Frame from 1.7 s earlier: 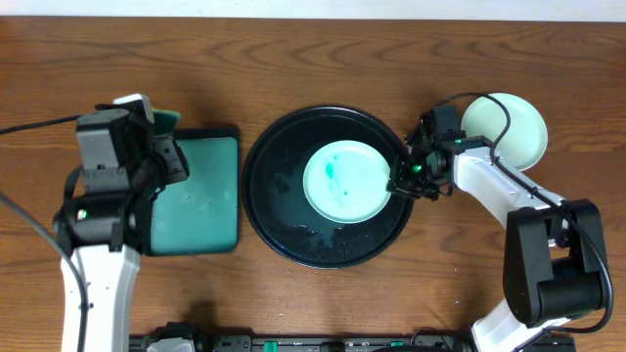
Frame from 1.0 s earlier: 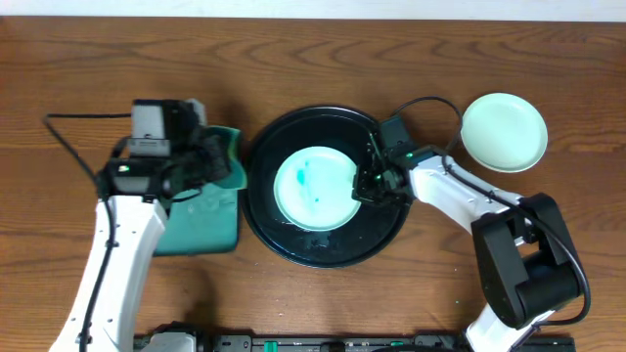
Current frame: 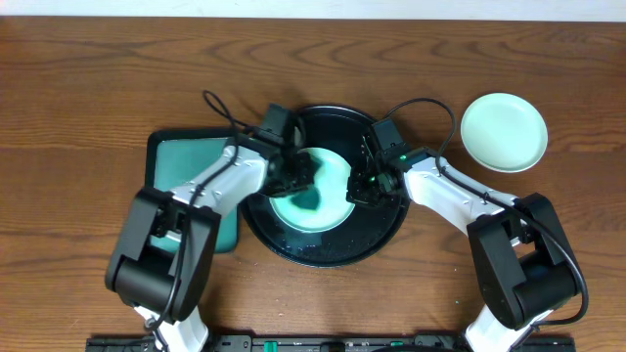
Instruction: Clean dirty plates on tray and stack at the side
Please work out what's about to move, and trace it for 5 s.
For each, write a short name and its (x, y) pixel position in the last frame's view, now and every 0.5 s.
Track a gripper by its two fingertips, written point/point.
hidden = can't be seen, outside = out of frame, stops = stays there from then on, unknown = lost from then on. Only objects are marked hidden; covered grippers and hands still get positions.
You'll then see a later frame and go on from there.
green and yellow sponge: (305, 182) (307, 178) (309, 175) (309, 188) (309, 204) (325, 205) (308, 183) (274, 171) (237, 167) (206, 181) (193, 189)
robot's left gripper: (309, 186)/(311, 185) (333, 201)/(335, 201) (302, 171)/(304, 170) (271, 182)/(273, 181) (297, 207)/(300, 207) (335, 206)/(337, 206) (302, 175)/(304, 174) (275, 179)/(277, 178) (232, 165)/(235, 164) (182, 174)/(184, 173) (186, 188)/(196, 184)

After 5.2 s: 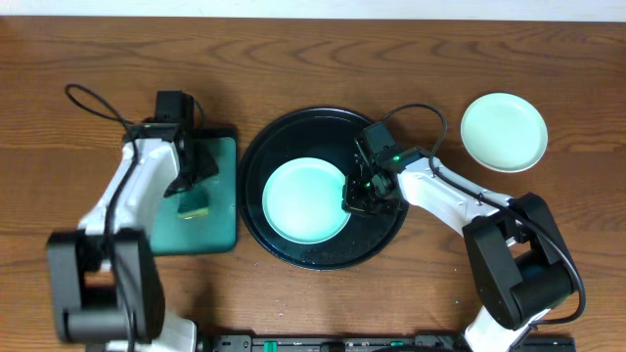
pale green plate: (306, 199) (311, 199) (318, 196) (326, 191) (355, 175) (364, 171) (362, 155) (365, 141) (368, 129) stops
robot's left gripper: (175, 182)/(205, 168) (177, 185)/(218, 170) (183, 196)/(225, 182) (184, 199)/(225, 184) stops
robot's right gripper: (348, 209)/(348, 209) (348, 210)/(348, 210) (352, 205)/(352, 205) (368, 192)/(368, 192) (403, 167)/(403, 167) (404, 156)/(404, 156) (392, 130)/(392, 130) (375, 116)/(375, 116) (380, 114)/(380, 114) stops

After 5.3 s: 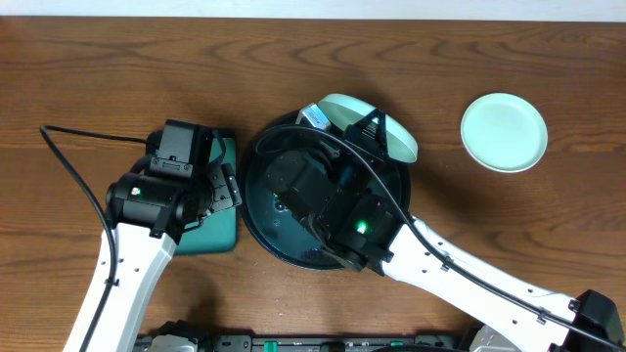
pale green plate: (368, 129) (369, 128) (362, 111) (328, 159) (428, 102) (467, 114) (506, 127) stops
robot's left gripper: (187, 200)/(228, 186) (187, 200)/(228, 186) (187, 202)/(228, 188) (187, 203)/(228, 189) (187, 203)/(228, 189) (187, 203)/(228, 189) (187, 203)/(228, 189) (187, 203)/(228, 189) (186, 205)/(228, 192) (167, 206)/(211, 192) (124, 292)/(170, 276)
robot's right gripper: (380, 113)/(380, 113) (380, 113)/(380, 113) (386, 101)/(386, 101) (368, 141)/(368, 141) (482, 119)/(482, 119) (535, 160)/(535, 160) (532, 145)/(538, 158) (523, 139)/(529, 153) (436, 119)/(459, 129) (385, 139)/(415, 134) (390, 122)/(426, 114)

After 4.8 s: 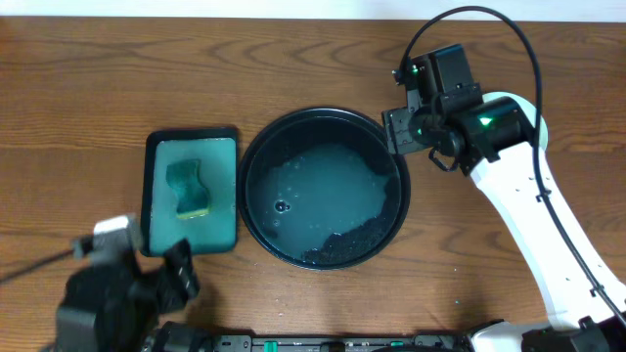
robot's left gripper: (135, 260)/(183, 247) (121, 306)/(164, 289) (60, 309)/(103, 276) (46, 315)/(89, 278) stops
robot's right gripper: (387, 125)/(422, 118) (390, 122)/(427, 113) (389, 119)/(426, 111) (380, 116)/(433, 106) (375, 115)/(428, 108) (373, 105)/(426, 98) (403, 110)/(459, 101) (459, 172)/(516, 170) (467, 191)/(522, 190) (458, 193)/(508, 192) (449, 199)/(498, 199)

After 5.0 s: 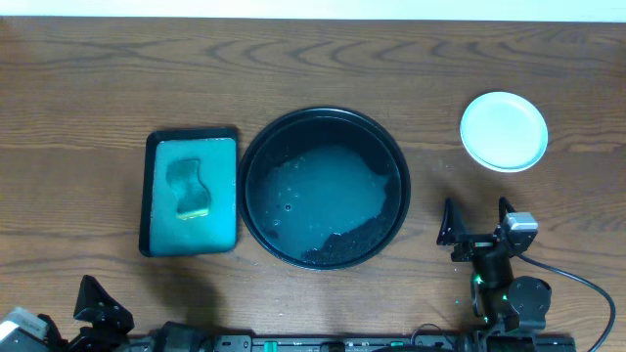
robot's left gripper: (45, 315)/(88, 278) (45, 315)/(88, 278) (45, 315)/(88, 278) (45, 315)/(88, 278) (45, 315)/(88, 278) (84, 243)/(121, 215) (132, 197)/(176, 189) (151, 189)/(194, 186) (167, 190)/(207, 189) (176, 200)/(216, 198) (181, 199)/(222, 201)

